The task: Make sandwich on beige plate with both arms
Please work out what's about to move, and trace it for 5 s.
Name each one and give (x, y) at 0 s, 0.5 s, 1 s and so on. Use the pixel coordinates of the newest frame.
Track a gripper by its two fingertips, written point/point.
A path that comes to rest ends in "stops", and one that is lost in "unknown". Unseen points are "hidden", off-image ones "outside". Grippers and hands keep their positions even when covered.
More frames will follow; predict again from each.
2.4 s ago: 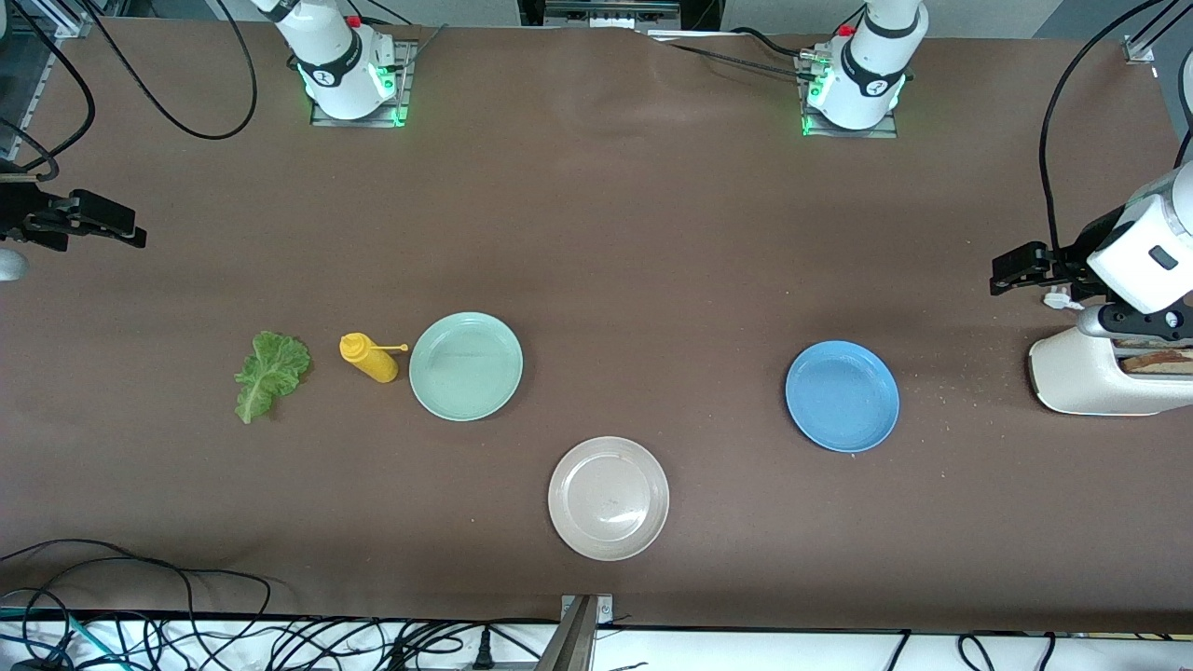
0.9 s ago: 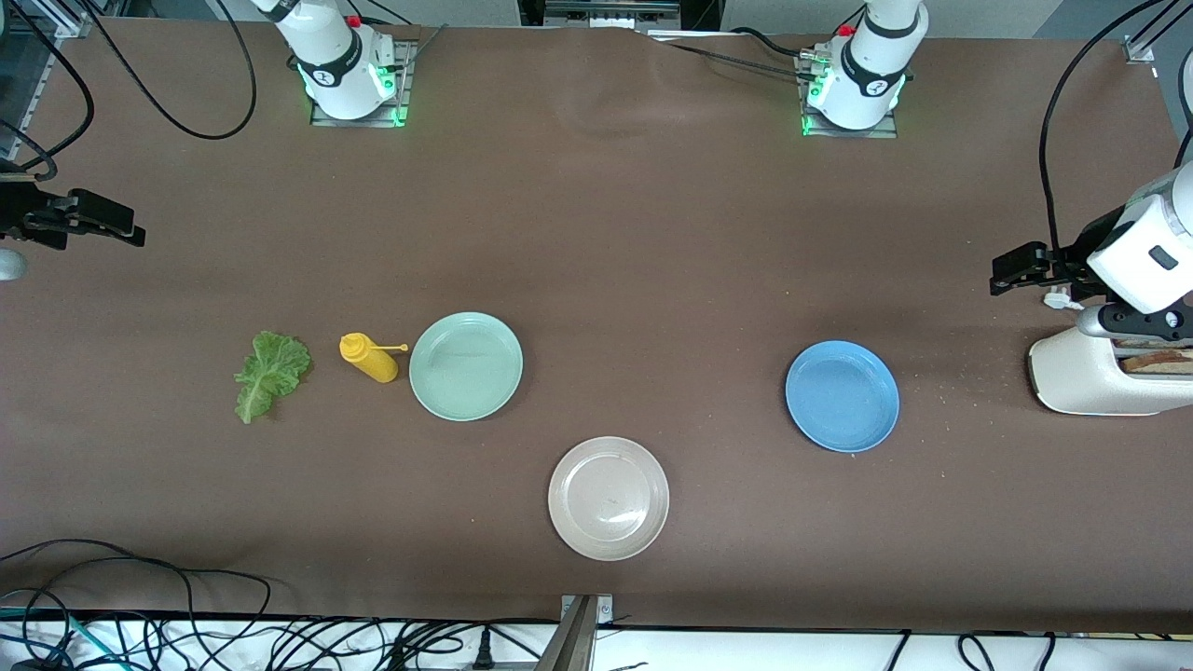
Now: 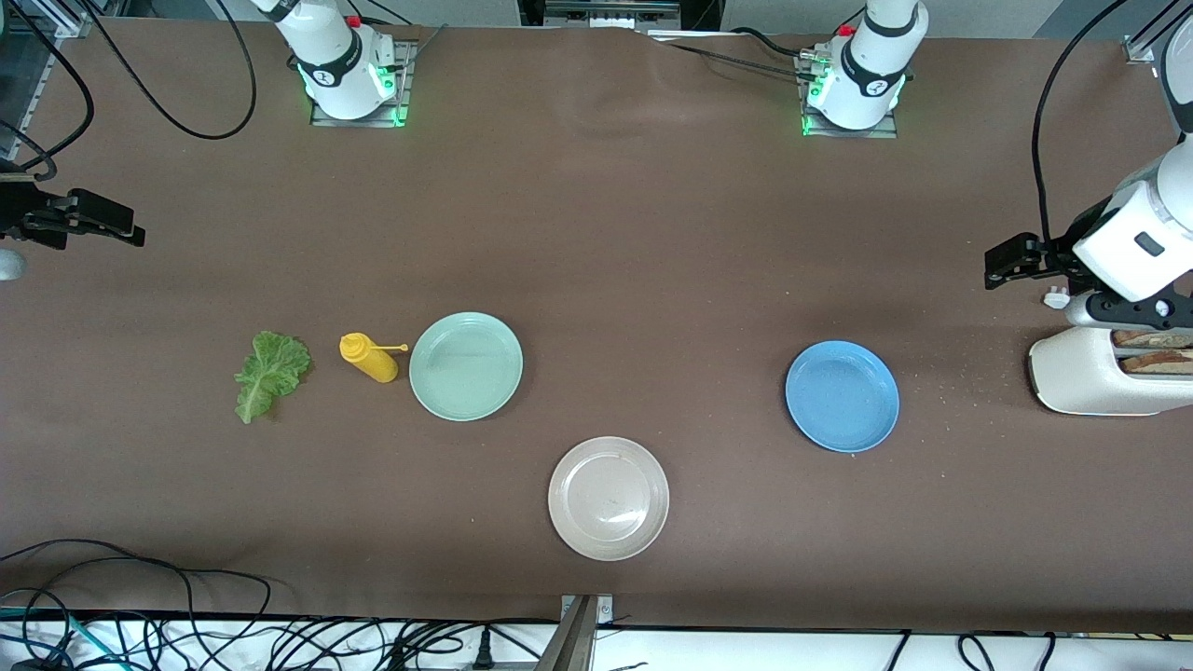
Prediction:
robot's left gripper: (990, 280)/(1067, 286) (991, 258)/(1070, 263) (990, 232)/(1070, 235) (996, 222)/(1068, 224) (991, 212)/(1063, 215) (989, 212)/(1062, 214) (997, 212)/(1071, 218) (1028, 217)/(1105, 238) (1057, 229)/(1127, 259) (1081, 249)/(1150, 288) (1124, 283)/(1191, 328)

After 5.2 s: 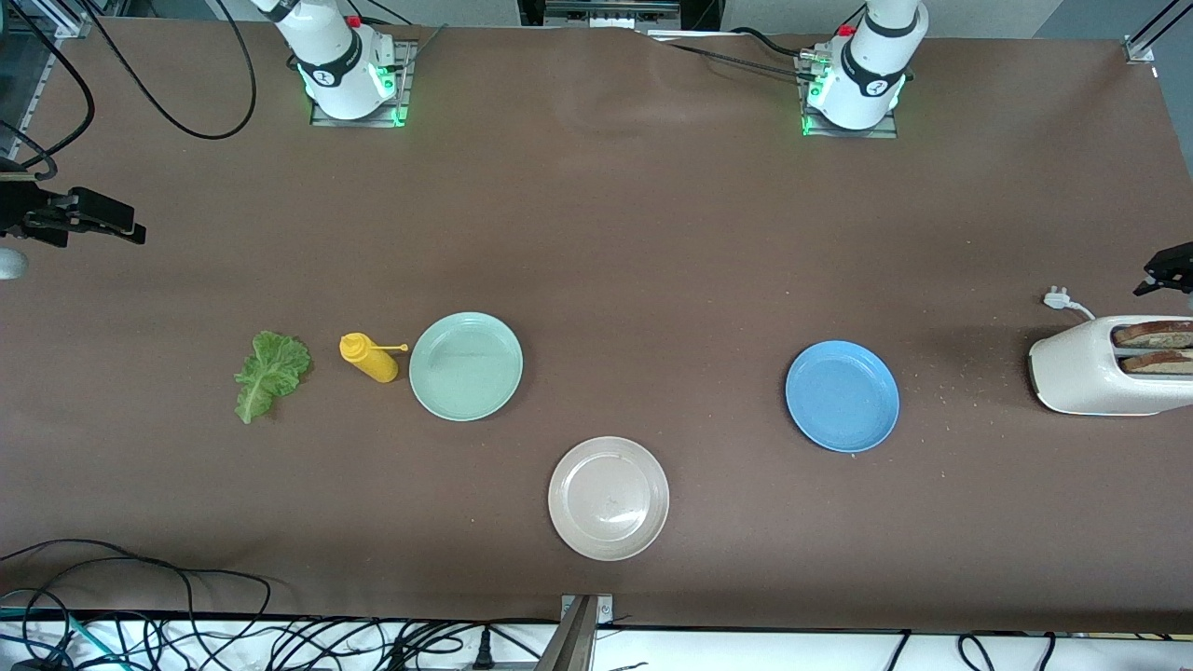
robot's left gripper: (1145, 292)/outside (1174, 318)/outside (1191, 337)/outside outside (1190, 361)/outside outside (1191, 355)/outside (1183, 352)/outside (1178, 353)/outside (1191, 343)/outside outside

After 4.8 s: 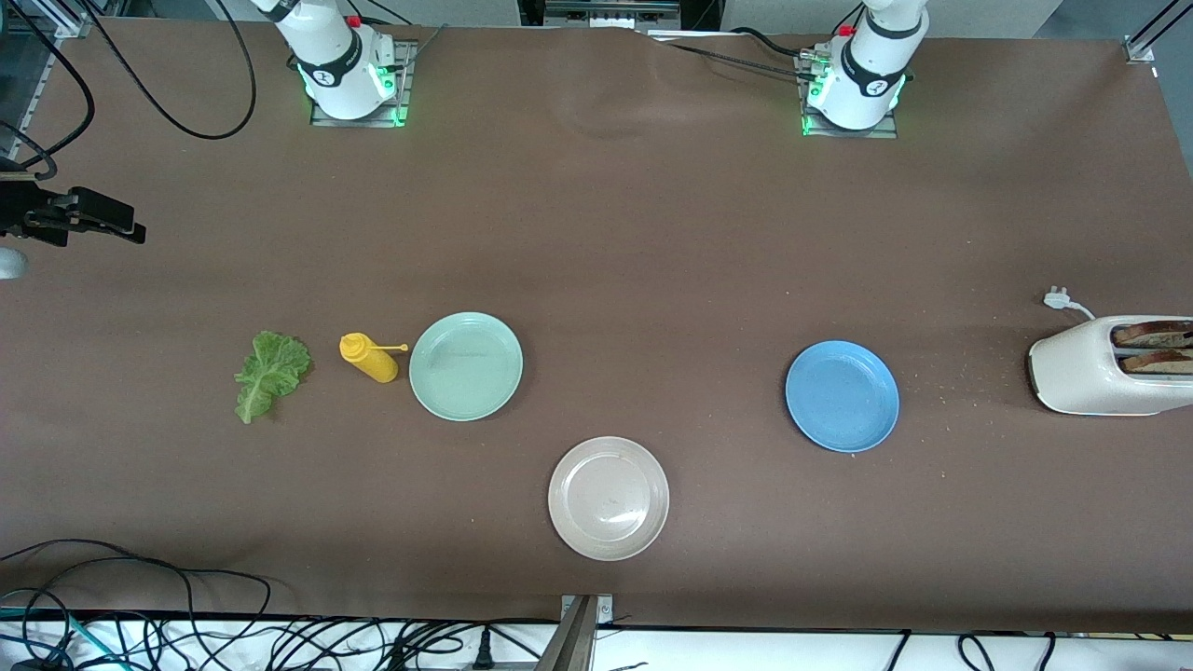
robot's left gripper: outside (1187, 331)/outside (1181, 331)/outside (1180, 331)/outside (1184, 335)/outside (1184, 336)/outside (1178, 338)/outside (1176, 346)/outside (1171, 362)/(1181, 379) (1176, 368)/(1179, 374) (1188, 369)/(1191, 375)

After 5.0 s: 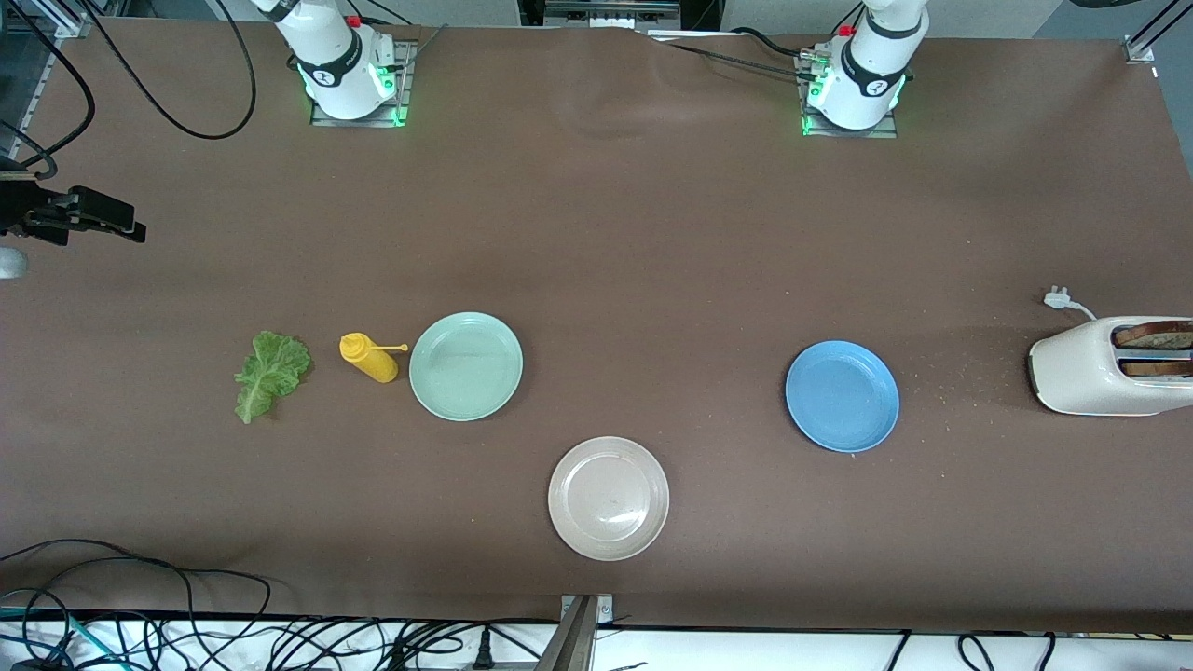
bread slice: (1158, 369) (1158, 368) (1158, 368) (1154, 364) (1112, 356) (1050, 354) (973, 355) (890, 357) (810, 371) (731, 389) (682, 408)
robot's left gripper: (1188, 369)/(1191, 375) outside outside outside (1153, 346)/(1158, 352) (1077, 348)/(1083, 353) (1006, 346)/(1012, 350) (904, 349)/(909, 352) (824, 364)/(830, 365) (739, 386)/(743, 385) (689, 406)/(692, 404)

